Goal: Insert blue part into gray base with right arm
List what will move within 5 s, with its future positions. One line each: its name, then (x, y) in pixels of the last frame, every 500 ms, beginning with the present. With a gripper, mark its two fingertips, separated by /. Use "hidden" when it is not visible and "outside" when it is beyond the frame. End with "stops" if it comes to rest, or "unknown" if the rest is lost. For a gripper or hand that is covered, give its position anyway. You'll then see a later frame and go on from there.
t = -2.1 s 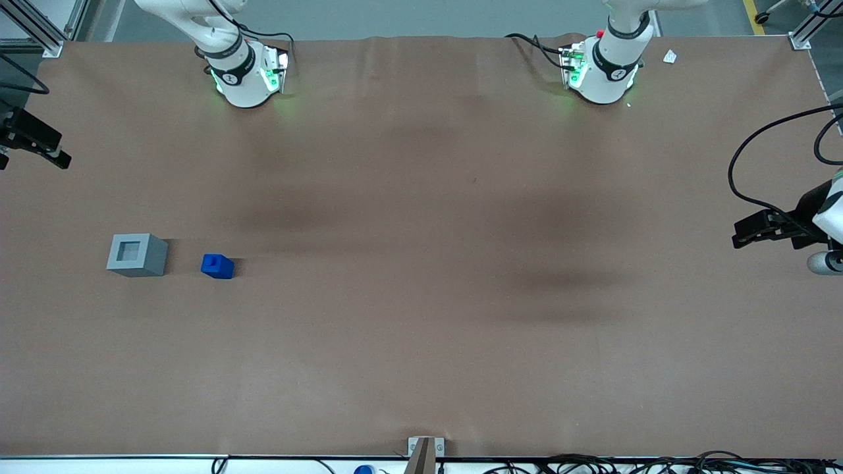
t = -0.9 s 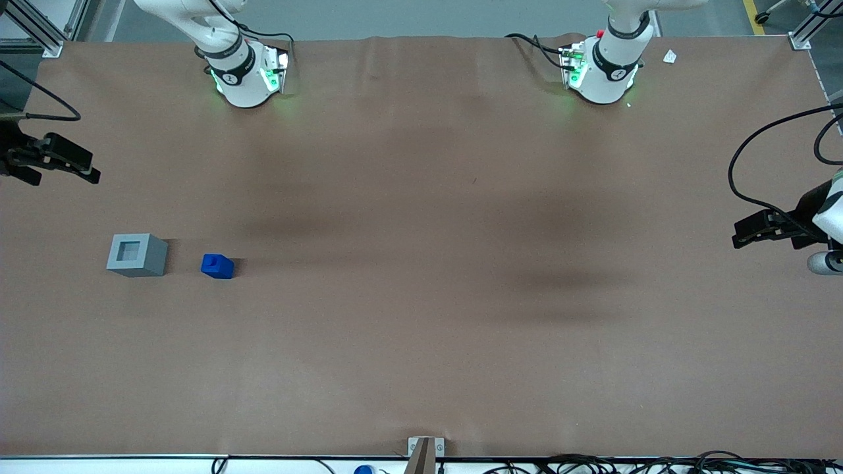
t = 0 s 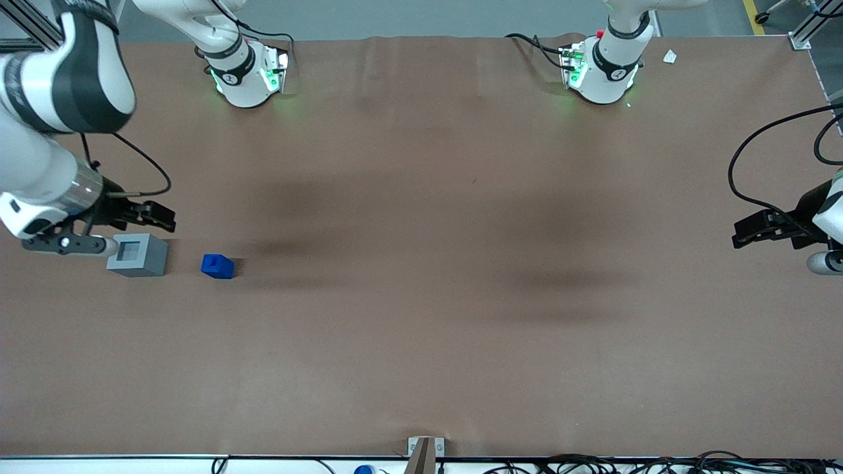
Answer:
blue block part: (217, 266) (217, 266) (217, 266) (217, 266) (217, 266) (217, 266) (217, 266) (204, 263) (191, 261) (160, 253) (126, 246)
gripper: (128, 226)/(172, 227) (161, 242)/(200, 244) (179, 256)/(216, 258) (189, 264)/(224, 267) (193, 264)/(226, 266) (198, 265)/(223, 266) (201, 266)/(223, 266) (203, 266)/(221, 267) (177, 259)/(196, 261) (140, 251)/(160, 252) (107, 244)/(128, 244)

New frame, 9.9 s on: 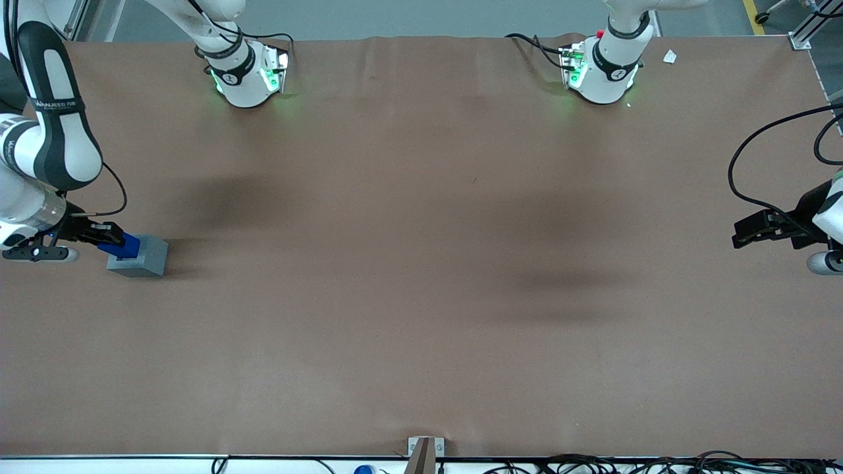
gripper: (103, 243)/(123, 243) (103, 244)/(123, 244) (103, 246)/(123, 246) (103, 246)/(123, 246) (103, 247)/(123, 247) (104, 249)/(123, 249) (104, 250)/(123, 250) (103, 251)/(123, 251) (105, 253)/(124, 253) (99, 253)/(125, 253) (72, 243)/(111, 242)

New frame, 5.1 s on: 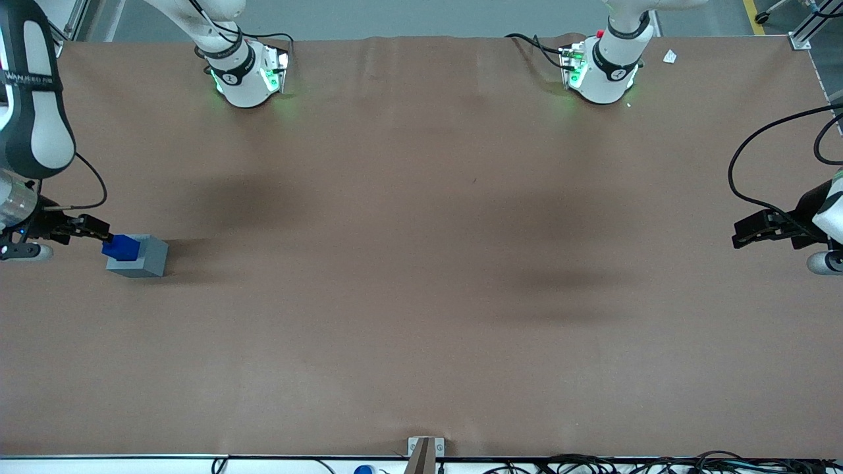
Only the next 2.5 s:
gripper: (71, 241)/(110, 239) (83, 219)/(126, 219) (78, 203)/(123, 204) (63, 173)/(112, 172) (35, 155)/(89, 154) (43, 156)/(96, 158)

